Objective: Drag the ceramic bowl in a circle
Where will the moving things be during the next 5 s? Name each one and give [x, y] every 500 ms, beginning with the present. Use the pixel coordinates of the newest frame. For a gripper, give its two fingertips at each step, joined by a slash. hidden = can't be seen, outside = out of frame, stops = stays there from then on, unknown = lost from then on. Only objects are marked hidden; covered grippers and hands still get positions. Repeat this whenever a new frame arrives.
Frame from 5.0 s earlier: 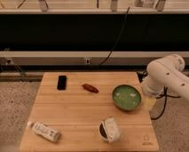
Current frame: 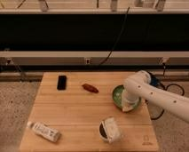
robot's right gripper: [124, 113]/[122, 105] [121, 106]/[120, 104] [124, 104]/[123, 102] [124, 104]/[123, 102] [123, 104]/[122, 101] [128, 108]/[122, 96] [136, 116]/[126, 97] [140, 120]/[131, 101] [141, 121]/[133, 102] [135, 114]/[131, 105] [132, 110]/[132, 109]

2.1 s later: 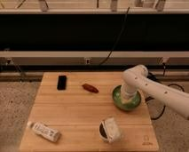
green ceramic bowl: [127, 98] [127, 98] [127, 98] [127, 98] [127, 98] [127, 97] [125, 96] [121, 94] [117, 93] [115, 93] [113, 92]
robot's right gripper: [123, 105]/[121, 101] [130, 110]/[123, 95] [137, 117]/[128, 98] [141, 121]/[132, 101] [140, 120]/[132, 102] [134, 113]/[131, 106] [131, 109]/[131, 108] [125, 106]/[124, 105] [117, 106]/[116, 105] [112, 105]/[111, 104] [109, 103]/[108, 102]

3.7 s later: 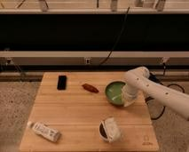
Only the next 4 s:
green ceramic bowl: [119, 93] [116, 93] [114, 92] [112, 92] [110, 91] [108, 91] [105, 90] [103, 90] [101, 89]
reddish-brown sweet potato: [90, 88] [89, 88] [88, 87] [87, 87] [86, 87] [85, 86] [84, 86] [83, 85] [82, 85]
robot's right gripper: [124, 106]/[123, 105] [114, 105]/[113, 104] [109, 104]/[108, 103] [107, 102]/[106, 101] [106, 99]/[105, 98] [107, 98]/[106, 98] stops

